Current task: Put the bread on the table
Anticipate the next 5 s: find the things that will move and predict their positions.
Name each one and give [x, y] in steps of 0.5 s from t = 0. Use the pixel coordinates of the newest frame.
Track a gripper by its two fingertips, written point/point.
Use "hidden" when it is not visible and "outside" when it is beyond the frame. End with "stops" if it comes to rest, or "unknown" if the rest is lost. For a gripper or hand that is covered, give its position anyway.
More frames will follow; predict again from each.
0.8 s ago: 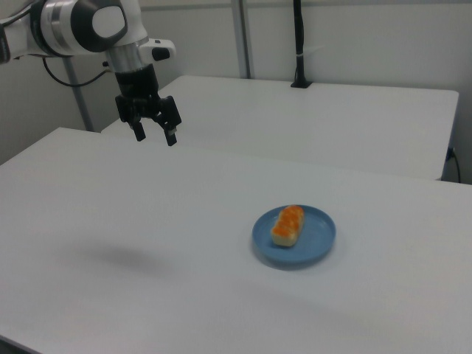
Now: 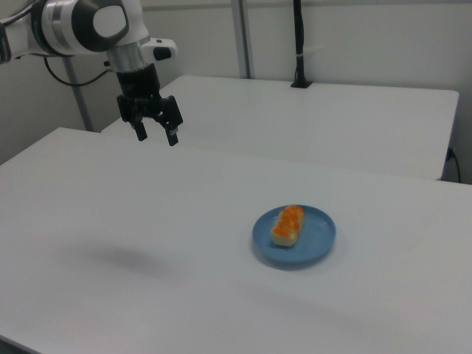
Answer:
orange-topped bread roll: [288, 226] [288, 226] [288, 226] [288, 226] [290, 225] [294, 223] [262, 215] [215, 205] [193, 201] stops
gripper: [173, 144]/[145, 140] [199, 150]/[168, 145] [265, 182]/[233, 177] [297, 223]/[265, 216] [305, 233]/[274, 227] [300, 236]/[285, 232] [283, 204]/[270, 201] [208, 198]/[197, 196] [200, 207]/[184, 205] [188, 172]/[161, 169] [161, 138]/[132, 135]

